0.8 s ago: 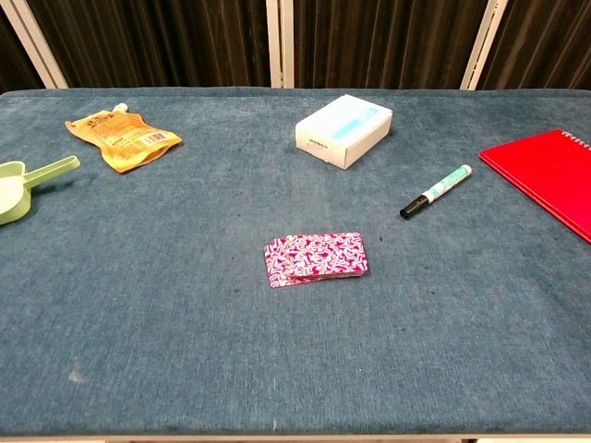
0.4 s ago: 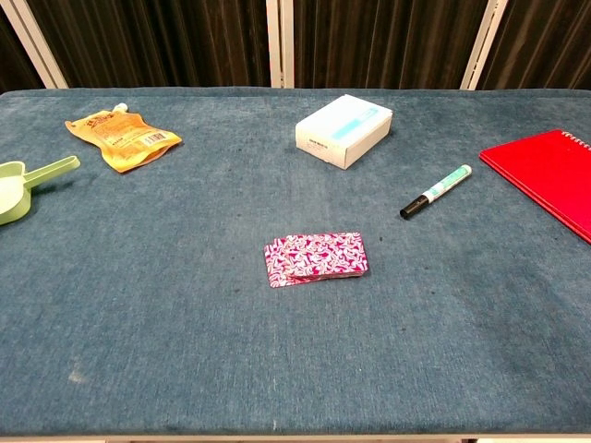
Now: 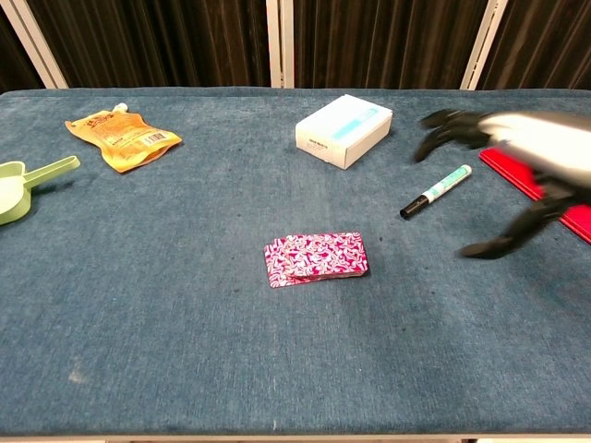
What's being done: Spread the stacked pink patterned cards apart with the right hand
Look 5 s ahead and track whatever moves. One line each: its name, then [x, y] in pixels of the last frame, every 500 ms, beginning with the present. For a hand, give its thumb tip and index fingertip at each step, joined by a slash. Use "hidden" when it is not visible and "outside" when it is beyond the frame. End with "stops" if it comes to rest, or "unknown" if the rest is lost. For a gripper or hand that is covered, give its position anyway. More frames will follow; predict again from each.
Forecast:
pink patterned cards: [326, 254] [326, 254] [326, 254] [324, 255] [322, 253] [333, 216] [323, 190] [285, 191] [273, 196] stops
right robot hand: [458, 253]/[416, 159] [370, 269]/[344, 202] [334, 276]/[316, 227] [331, 279]/[315, 234] [328, 276]/[313, 233] [338, 239]/[325, 196] [328, 209]/[314, 171] [289, 208]/[276, 173] [286, 209]/[259, 154] [351, 243]/[317, 189] [350, 270]/[320, 223]

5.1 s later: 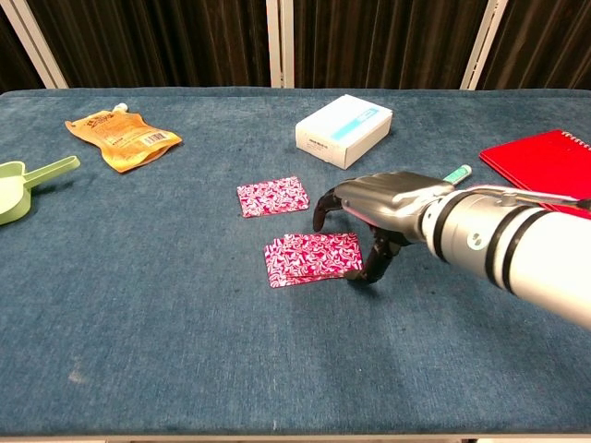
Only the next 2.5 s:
pink patterned cards: [322, 255] [320, 254] [321, 248] [331, 227] [426, 234] [470, 267]
right robot hand: [345, 275]/[317, 229] [331, 277]/[306, 234] [330, 271]/[308, 228] [338, 251]/[317, 206] [439, 260]/[407, 211] [484, 293]/[447, 242]

